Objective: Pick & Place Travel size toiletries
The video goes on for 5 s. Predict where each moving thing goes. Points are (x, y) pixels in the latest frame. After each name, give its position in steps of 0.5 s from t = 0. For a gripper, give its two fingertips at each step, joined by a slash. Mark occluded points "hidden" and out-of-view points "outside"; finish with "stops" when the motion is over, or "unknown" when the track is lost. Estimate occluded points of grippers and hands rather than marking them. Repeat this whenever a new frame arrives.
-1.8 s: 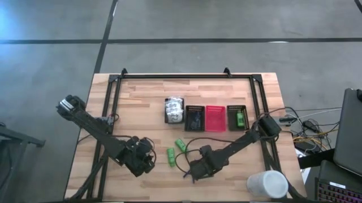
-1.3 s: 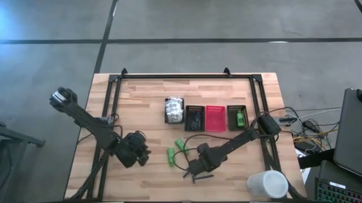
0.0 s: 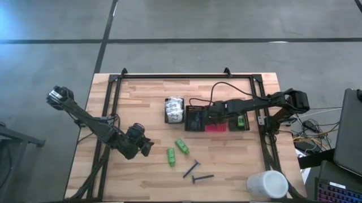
dark blue disposable razor: (202, 178) (202, 178) hidden hidden hidden hidden (217, 114) (218, 119) hidden hidden (219, 121)
robot's right gripper: (214, 121)/(215, 121) (204, 122)/(209, 120) (202, 165)/(204, 158) (202, 181)/(201, 172) (198, 183)/(197, 175) (202, 171)/(202, 170) (215, 122)/(216, 121) (217, 115)/(218, 115) (216, 117)/(220, 117) (201, 137)/(207, 136) (190, 165)/(197, 164)

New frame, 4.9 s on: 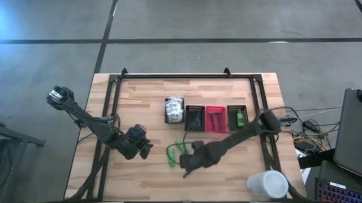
dark blue disposable razor: (192, 169) hidden hidden hidden hidden (218, 119) (218, 120) hidden hidden hidden (217, 120)
robot's left gripper: (150, 141)/(154, 145) (149, 145)/(152, 149) (149, 145)/(152, 149) (149, 145)/(152, 149) (150, 143)/(152, 148) (150, 143)/(153, 147) (150, 142)/(153, 146) (150, 142)/(153, 145) (151, 142)/(154, 145) (159, 156)/(162, 159) (163, 158)/(168, 160)
robot's right gripper: (191, 162)/(197, 161) (191, 167)/(198, 167) (191, 167)/(198, 166) (196, 166)/(197, 166) (206, 146)/(207, 146) (218, 116)/(218, 116) (217, 119)/(220, 118) (206, 118)/(212, 116) (197, 137)/(204, 133) (207, 155)/(216, 151) (219, 150)/(228, 144)

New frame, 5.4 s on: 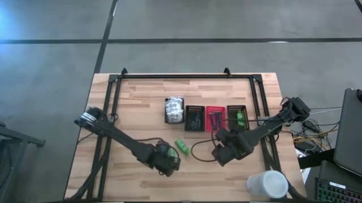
small green bottle: (171, 157) (171, 157) (170, 155) (170, 154) (170, 153) (170, 152) (174, 149) (178, 147) stops
robot's left gripper: (167, 161)/(173, 162) (165, 157)/(177, 160) (166, 155)/(177, 156) (162, 154)/(172, 157) (163, 156)/(168, 160) (165, 154)/(169, 158) (175, 145)/(177, 151) (178, 142)/(180, 149) stops
robot's right gripper: (220, 144)/(227, 137) (221, 144)/(227, 137) (220, 141)/(226, 133) (220, 137)/(226, 131) (210, 147)/(215, 140) (202, 151)/(207, 144) (188, 148)/(192, 143) (186, 146)/(191, 140) (182, 148)/(188, 142) (181, 147)/(186, 143) (181, 147)/(184, 144)

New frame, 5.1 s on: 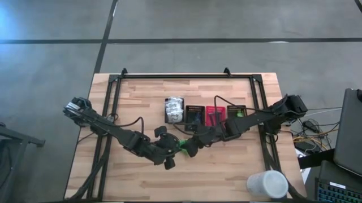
small green bottle: (180, 145) (189, 138) (204, 130) (223, 122) (234, 117) stops
robot's left gripper: (179, 142)/(181, 148) (178, 141)/(181, 150) (171, 141)/(175, 152) (170, 139)/(175, 150) (170, 140)/(175, 150) (170, 140)/(175, 150) (171, 143)/(173, 155) (182, 133)/(180, 144) (182, 139)/(178, 149) (182, 141)/(178, 151) (180, 144)/(179, 149)
robot's right gripper: (181, 147)/(184, 145) (185, 144)/(187, 142) (215, 123)/(218, 122) (237, 117)/(240, 116) (236, 116)/(240, 115) (234, 120)/(242, 119) (223, 128)/(233, 123) (220, 132)/(230, 126) (221, 135)/(232, 130) (221, 136)/(232, 131) (218, 138)/(228, 133)

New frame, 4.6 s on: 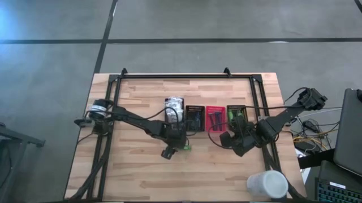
small green bottle: (182, 147) (183, 145) (188, 138) (192, 130) (193, 127) (193, 126) (197, 126) (215, 122) (233, 118) hidden (236, 117)
robot's left gripper: (182, 142)/(178, 150) (181, 143)/(180, 149) (188, 129)/(188, 136) (192, 125)/(192, 132) (192, 122)/(192, 128) (192, 121)/(192, 128) (191, 119)/(192, 129) (174, 120)/(176, 130) (171, 125)/(173, 134) (170, 127)/(173, 136) (170, 128)/(173, 137)
robot's right gripper: (221, 136)/(232, 131) (217, 138)/(226, 134) (206, 134)/(214, 130) (200, 127)/(208, 125) (194, 126)/(202, 124) (193, 126)/(198, 125) (195, 126)/(198, 125) (220, 122)/(223, 121) (238, 112)/(242, 111) (236, 113)/(243, 112) (231, 122)/(240, 119)

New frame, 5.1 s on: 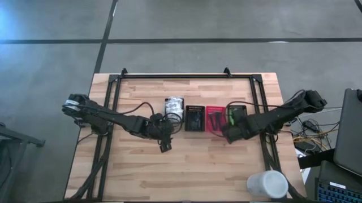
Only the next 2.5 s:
robot's left gripper: (170, 128)/(173, 137) (183, 145)/(183, 154) (183, 135)/(180, 145) (171, 132)/(166, 140) (151, 122)/(145, 130) (148, 125)/(144, 132)
robot's right gripper: (230, 125)/(239, 122) (209, 136)/(214, 126) (216, 143)/(217, 129) (224, 142)/(220, 131) (245, 133)/(238, 123) (238, 134)/(233, 126)

